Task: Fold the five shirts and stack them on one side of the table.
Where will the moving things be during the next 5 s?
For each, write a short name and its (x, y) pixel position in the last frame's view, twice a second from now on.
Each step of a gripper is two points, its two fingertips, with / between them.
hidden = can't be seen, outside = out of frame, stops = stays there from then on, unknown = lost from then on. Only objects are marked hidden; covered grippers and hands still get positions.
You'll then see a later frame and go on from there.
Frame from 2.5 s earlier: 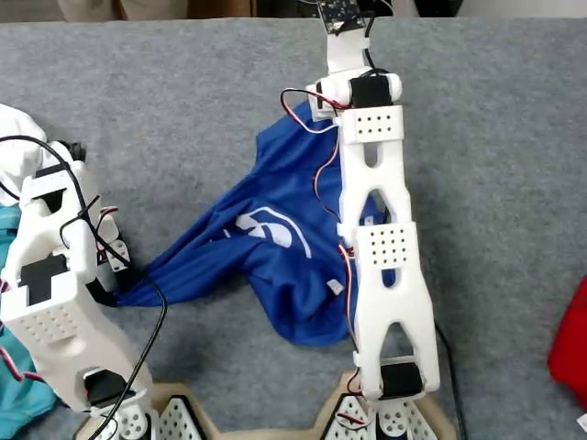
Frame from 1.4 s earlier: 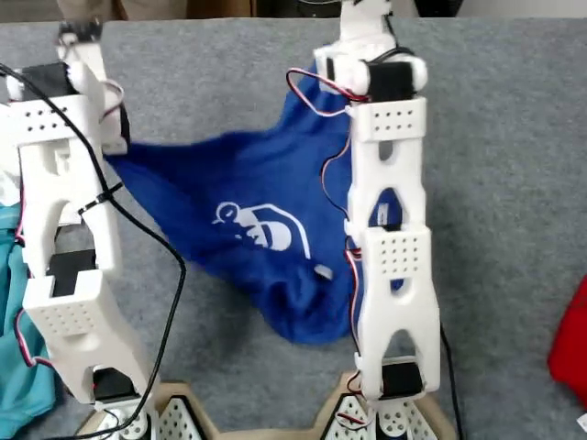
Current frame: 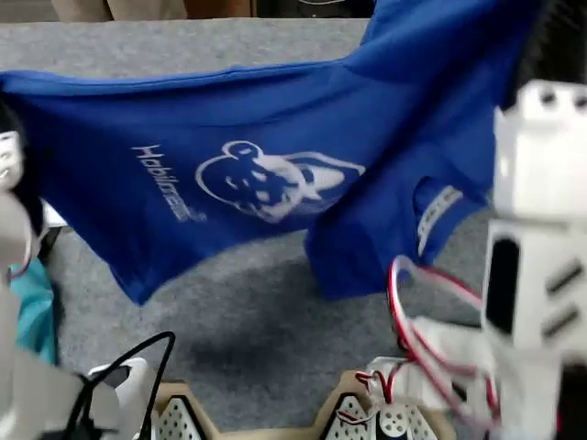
blue t-shirt: (307, 147) (307, 165) (307, 184) (296, 177) (282, 164) (271, 155) (274, 160) (282, 172) (293, 187) (297, 191) (299, 191)
left gripper: (0, 93)/(6, 86) (0, 120)/(4, 112) (0, 146)/(3, 137) (30, 137)/(35, 129) (69, 119)/(75, 114) (101, 109)/(110, 105) (113, 131)/(121, 128) (129, 164)/(138, 162) (148, 205)/(157, 203) (150, 220)/(159, 218) (147, 230)/(157, 228)
right gripper: (541, 7)/(557, 4) outside outside outside outside (355, 21)/(366, 19) (344, 27)/(354, 25) (352, 51)/(362, 49) (374, 88)/(384, 86) (391, 101)/(401, 100) (405, 114)/(415, 114)

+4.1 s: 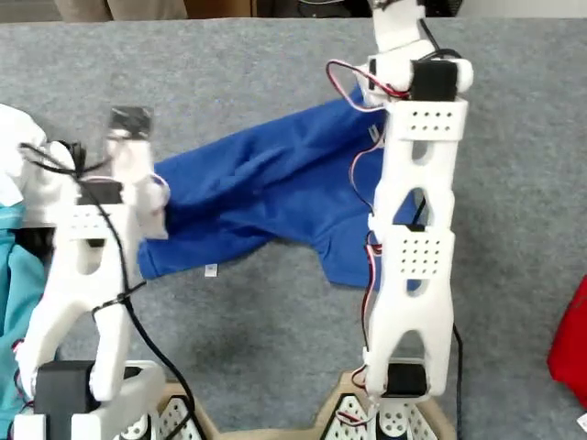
blue t-shirt: (295, 191) (298, 191) (298, 192) (296, 196) (293, 200) (291, 202) (289, 204) (288, 204) (286, 205) stops
left gripper: (152, 213)/(161, 211) (149, 222)/(159, 220) (147, 232)/(157, 231) (148, 244)/(158, 244) (149, 257)/(159, 257) (149, 259)/(159, 259) (148, 260)/(159, 259) (142, 256)/(165, 255) (134, 244)/(167, 243) (126, 229)/(164, 227) (117, 214)/(161, 211)
right gripper: (378, 95)/(388, 93) (394, 102)/(404, 102) (406, 122)/(416, 121) (412, 161)/(421, 159) (417, 200)/(427, 197) (424, 230)/(433, 227) (425, 251)/(437, 246) (424, 261)/(439, 253) (410, 254)/(429, 244) (387, 240)/(409, 227) (363, 225)/(390, 211)

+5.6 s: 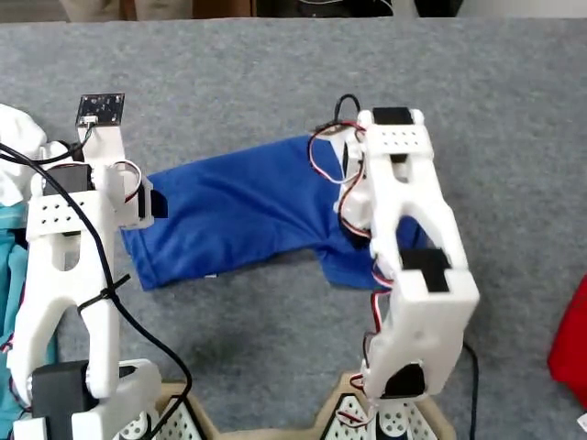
right gripper: (360, 244)/(382, 231) (358, 278)/(371, 271) (361, 275)/(382, 263) (362, 276)/(382, 264) (362, 277)/(382, 265) (362, 275)/(382, 264) (362, 272)/(383, 262) (361, 269)/(385, 259) (361, 274)/(382, 265) (365, 294)/(383, 286) (378, 254)/(400, 247)

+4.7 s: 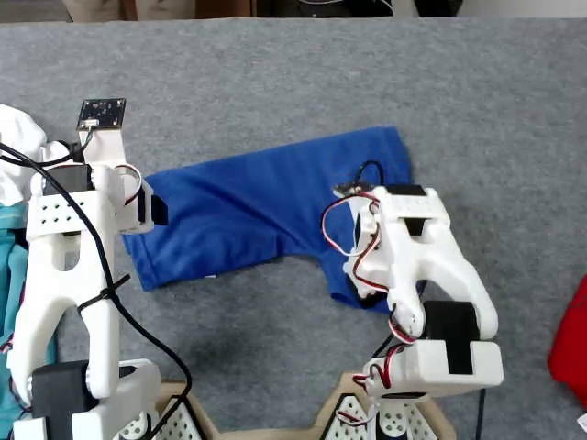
blue t-shirt: (285, 214) (285, 214) (285, 213) (284, 210) (283, 205) (283, 198) (283, 198) (282, 198) (280, 199) (273, 192) (273, 192)
left gripper: (118, 219)/(162, 217) (116, 208)/(161, 203) (116, 203)/(161, 195) (116, 202)/(160, 192) (116, 203)/(161, 195) (123, 214)/(164, 206) (127, 210)/(163, 201) (132, 203)/(157, 195) (133, 188)/(146, 183) (117, 170)/(130, 165) (106, 149)/(131, 141)
right gripper: (368, 304)/(384, 297) (385, 220)/(411, 214) (383, 179)/(408, 174) (382, 156)/(401, 151) (383, 145)/(396, 142) (383, 129)/(395, 126) (383, 130)/(399, 126) (376, 135)/(398, 132) (363, 148)/(382, 147) (370, 143)/(387, 141) (378, 135)/(399, 126)

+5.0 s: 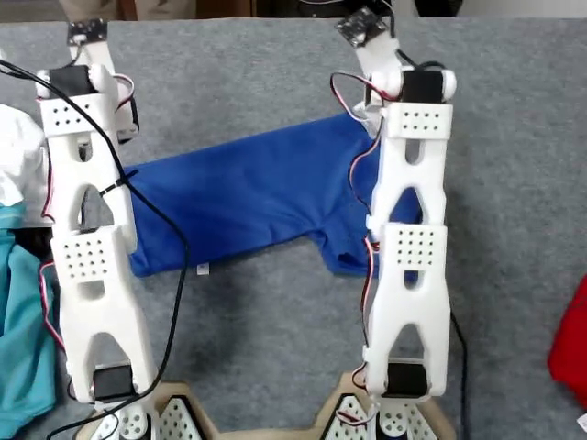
left gripper: (106, 149)/(131, 141) (85, 182)/(118, 175) (61, 259)/(98, 251) (49, 312)/(85, 305) (59, 337)/(94, 332) (62, 342)/(98, 336) stops
right gripper: (378, 135)/(399, 126) (399, 131)/(421, 119) (398, 206)/(420, 191) (389, 288)/(408, 268) (386, 306)/(398, 278) (382, 299)/(388, 266) (374, 293)/(376, 258) (372, 295)/(374, 263) (371, 280)/(373, 268) (371, 254)/(372, 243) (370, 229)/(371, 219)

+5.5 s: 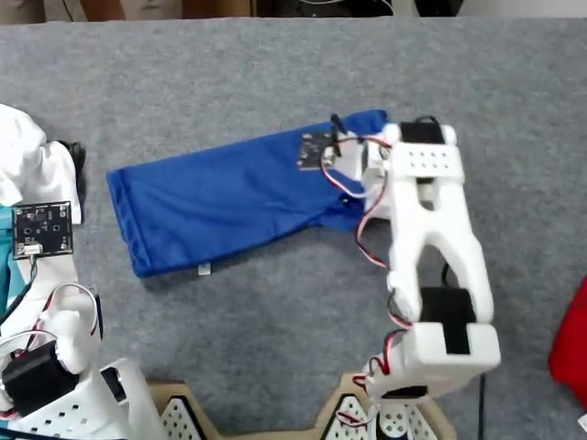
blue t-shirt: (262, 190) (260, 189) (257, 188) (258, 188) (259, 189) (260, 189) (260, 189) (260, 189) (260, 189) (254, 185) (243, 171)
left gripper: (63, 339)/(99, 333) (63, 339)/(99, 333) (63, 339)/(99, 333) (79, 302)/(114, 294) (94, 266)/(129, 255) (108, 233)/(143, 220) (108, 225)/(142, 212) (112, 225)/(139, 215) (120, 225)/(143, 218) (118, 201)/(129, 196) (103, 147)/(113, 141)
right gripper: (369, 203)/(371, 194) (361, 181)/(363, 170) (353, 158)/(355, 147) (365, 160)/(373, 146) (377, 162)/(391, 146) (385, 161)/(405, 143) (413, 162)/(432, 147) (414, 163)/(433, 148) (414, 163)/(433, 148) (424, 159)/(445, 147) (449, 148)/(474, 144)

